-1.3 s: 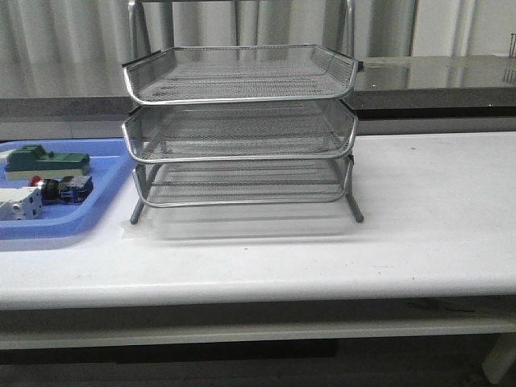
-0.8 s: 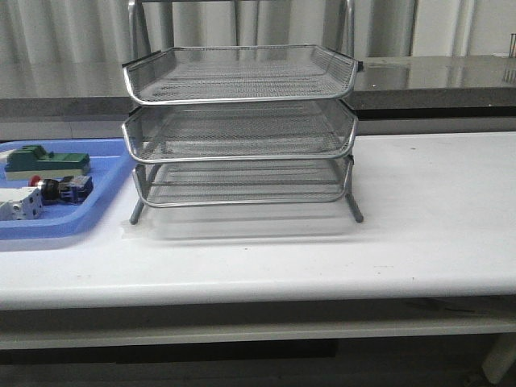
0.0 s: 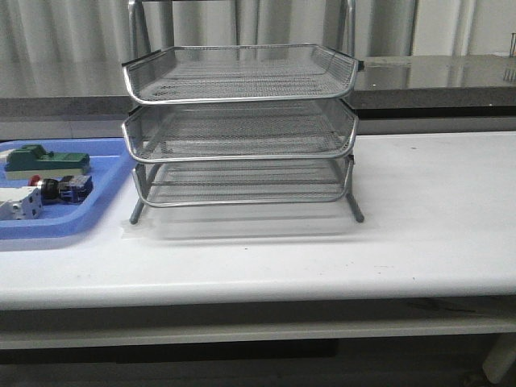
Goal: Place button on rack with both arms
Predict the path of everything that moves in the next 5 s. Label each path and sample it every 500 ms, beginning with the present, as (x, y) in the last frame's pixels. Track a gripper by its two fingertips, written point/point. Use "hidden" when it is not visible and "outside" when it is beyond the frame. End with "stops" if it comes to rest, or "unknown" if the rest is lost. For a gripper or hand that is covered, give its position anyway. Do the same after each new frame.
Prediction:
silver wire mesh tray: (240, 131) (240, 131) (240, 131) (240, 131) (240, 131) (240, 131) (239, 131) (237, 139) (235, 155) (233, 174) (232, 181)
robot's right gripper: outside outside outside (418, 60)/(454, 99) (367, 128)/(392, 163) (314, 118)/(335, 152) (306, 147)/(314, 160) (307, 159)/(313, 170) (318, 204)/(325, 216) (342, 238)/(350, 252) (337, 239)/(364, 279)

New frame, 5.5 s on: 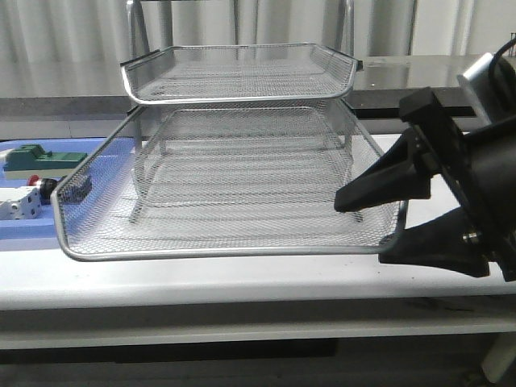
robot's right gripper: (346, 208)/(380, 253) (388, 194)/(430, 236) (482, 131)/outside outside outside outside stops

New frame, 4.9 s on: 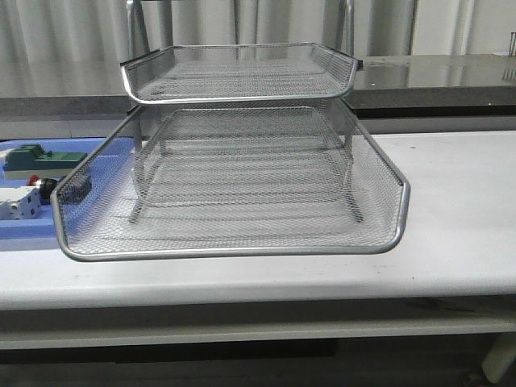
red push button switch: (61, 189) (61, 189) (61, 189) (61, 189) (61, 189) (61, 189) (61, 182) (55, 129) hidden hidden hidden
robot's left gripper: outside outside outside/(10, 124) (25, 141)/(41, 161) (37, 170)/(50, 190) (42, 188)/(54, 208) (49, 192)/(56, 204) (50, 136)/(60, 144) (6, 33)/(23, 38) outside (206, 82)/(221, 89)

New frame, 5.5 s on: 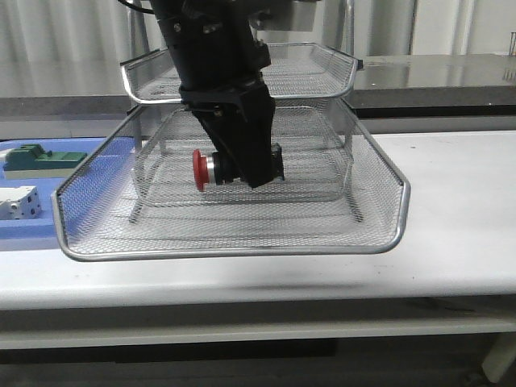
red push button switch: (239, 167) (240, 181) stops
robot's left gripper: (241, 165)/(255, 177) (237, 159)/(263, 180) (232, 88)/(262, 101) outside outside outside outside outside outside stops
robot's right gripper: outside outside outside outside outside outside outside outside outside outside (364, 227)/(364, 227)

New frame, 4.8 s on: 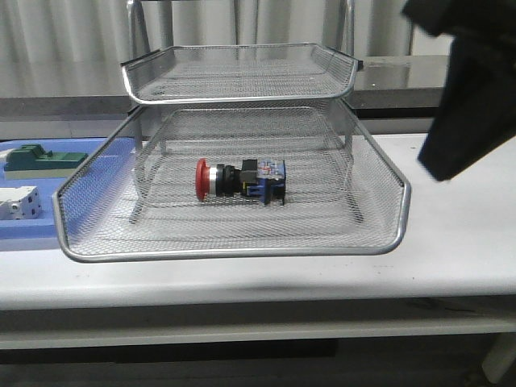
red push button switch: (240, 181) (240, 181) (240, 181) (246, 152) (246, 122) stops
silver wire mesh tray: (232, 181) (232, 181) (232, 181) (239, 157) (240, 129) stops
robot's right gripper: (429, 172)/(429, 172) (301, 286)/(301, 286) (263, 296)/(263, 296) (283, 234)/(283, 234) (305, 171)/(305, 171) (317, 163)/(317, 163) (411, 99)/(411, 99) outside outside outside outside

